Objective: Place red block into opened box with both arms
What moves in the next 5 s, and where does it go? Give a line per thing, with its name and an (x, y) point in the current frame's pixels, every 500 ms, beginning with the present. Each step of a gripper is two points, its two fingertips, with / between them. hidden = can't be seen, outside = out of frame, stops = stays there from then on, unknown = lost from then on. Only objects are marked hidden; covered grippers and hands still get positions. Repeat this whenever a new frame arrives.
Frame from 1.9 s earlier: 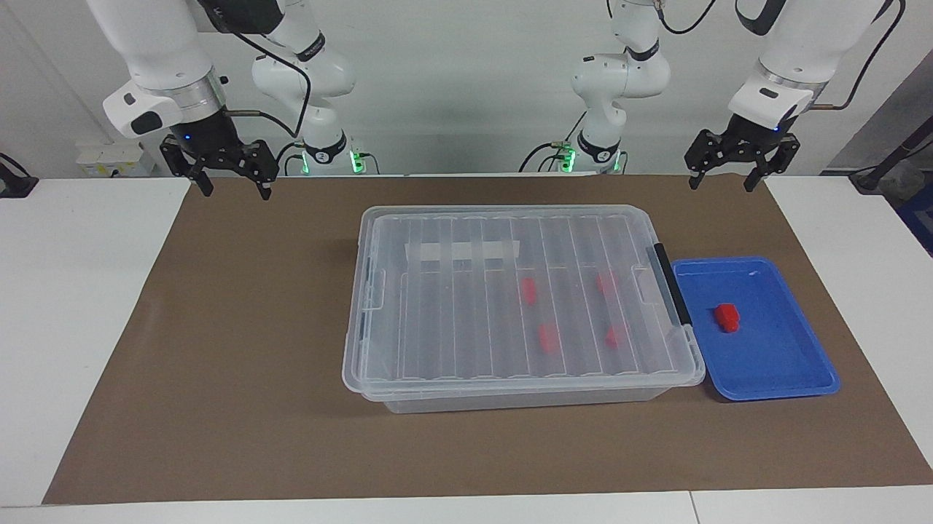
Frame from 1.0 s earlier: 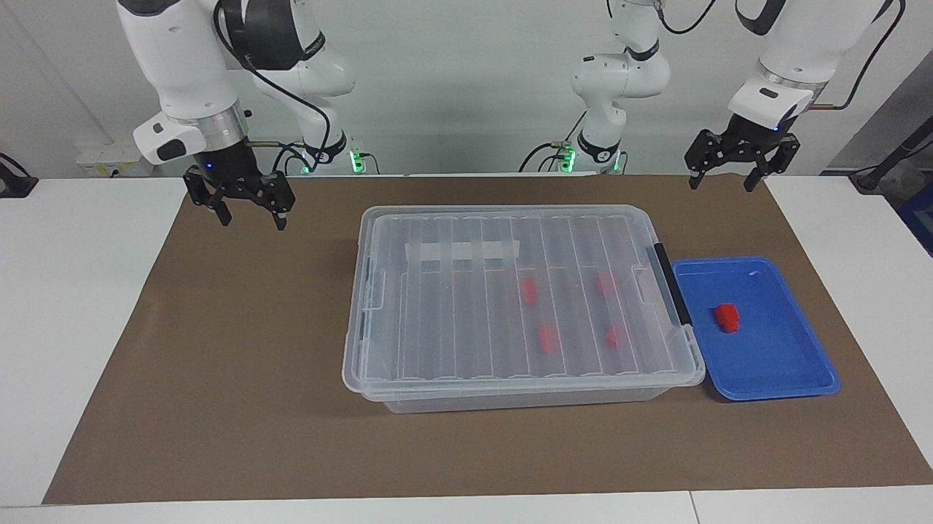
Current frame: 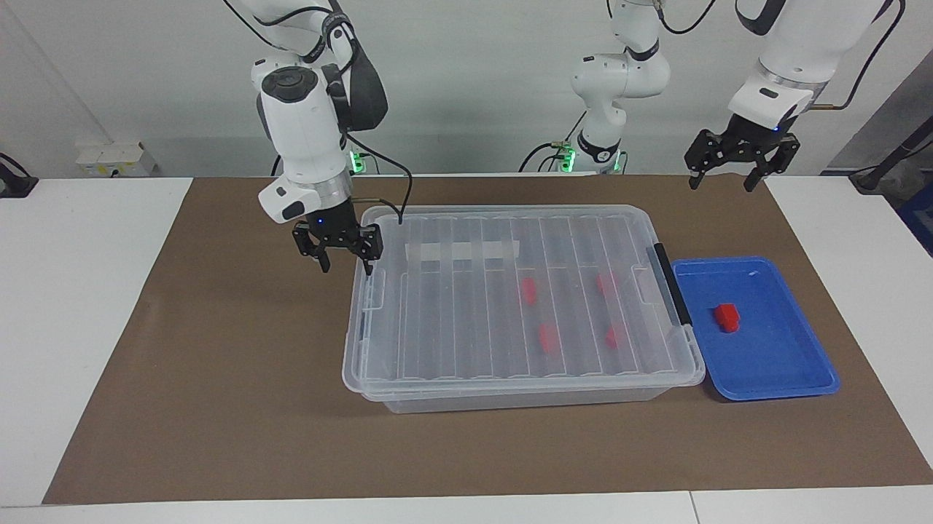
clear plastic box lid: (518, 297) (515, 297) (501, 297) (461, 298) (415, 299) (385, 300) stops
robot's left gripper: (697, 186)/(748, 187) (697, 186)/(748, 187) (697, 186)/(748, 187) (697, 186)/(748, 187) (700, 181)/(749, 181) (733, 198)/(780, 193) (736, 274)/(780, 270) (724, 310)/(763, 305) (716, 316)/(754, 311) (716, 318)/(747, 314) (724, 318)/(737, 316)
robot's right gripper: (326, 269)/(366, 272) (330, 267)/(368, 270) (315, 262)/(353, 265) (262, 265)/(304, 264) (219, 269)/(263, 261) (209, 270)/(252, 259) (206, 266)/(255, 255) (220, 239)/(273, 236) (211, 212)/(265, 217) (219, 202)/(274, 207) (207, 203)/(261, 209)

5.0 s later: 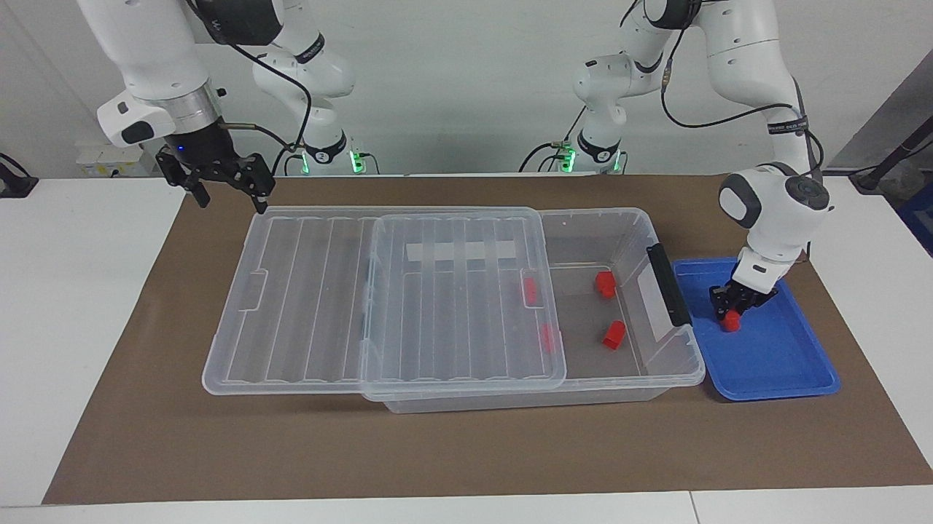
red block: (730, 319) (748, 292) (750, 258) (636, 271) (608, 282) (588, 294) (582, 302) stops
robot's left gripper: (724, 318)/(737, 316) (748, 276)/(764, 275) (718, 249)/(732, 245) (620, 273)/(634, 269) (585, 290)/(599, 286) (576, 295)/(589, 292) (575, 305)/(588, 303) (573, 310)/(586, 307) (572, 311)/(585, 308) (569, 308)/(598, 301) (594, 266)/(634, 255)
robot's right gripper: (207, 203)/(261, 209) (211, 200)/(264, 206) (208, 200)/(261, 206) (209, 203)/(262, 209) (199, 213)/(250, 221) (198, 233)/(235, 239) (194, 257)/(195, 257) (201, 271)/(201, 271) (206, 279)/(206, 280) (211, 282)/(211, 282) (214, 282)/(215, 282)

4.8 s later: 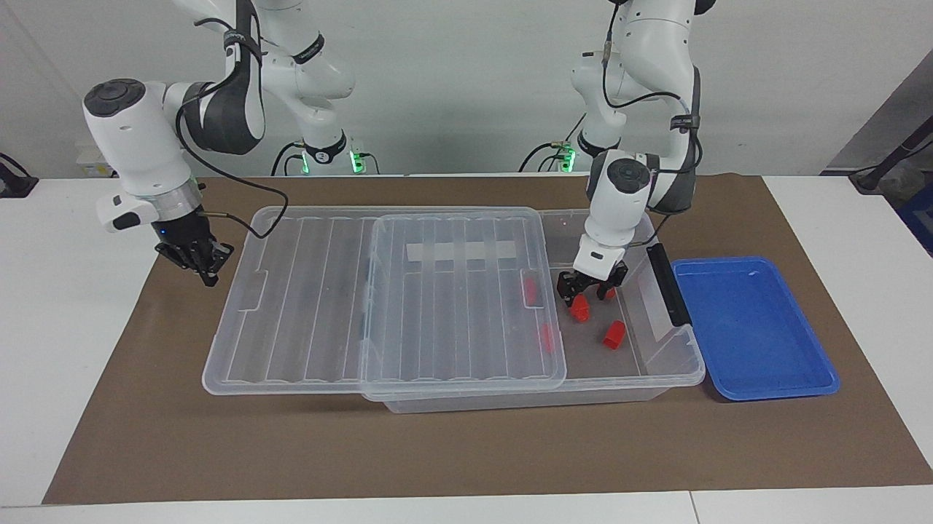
clear plastic box lid: (385, 300) (387, 300) (408, 299) (451, 298) (487, 297) (501, 297) (514, 297) stops
robot's left gripper: (582, 284)/(620, 273) (660, 221)/(705, 213) (720, 203)/(768, 198) (717, 203)/(765, 199) (702, 202)/(753, 200) (700, 194)/(751, 193) (691, 191)/(741, 191) (695, 188)/(746, 189) stops
robot's right gripper: (214, 282)/(215, 282) (224, 283)/(225, 283) (256, 280)/(256, 280) (294, 275)/(294, 275) (331, 268)/(331, 268) (341, 265)/(341, 265) (353, 262)/(354, 262) (356, 261)/(357, 261) (328, 251)/(328, 251) (259, 217)/(287, 218) (217, 202)/(270, 205)

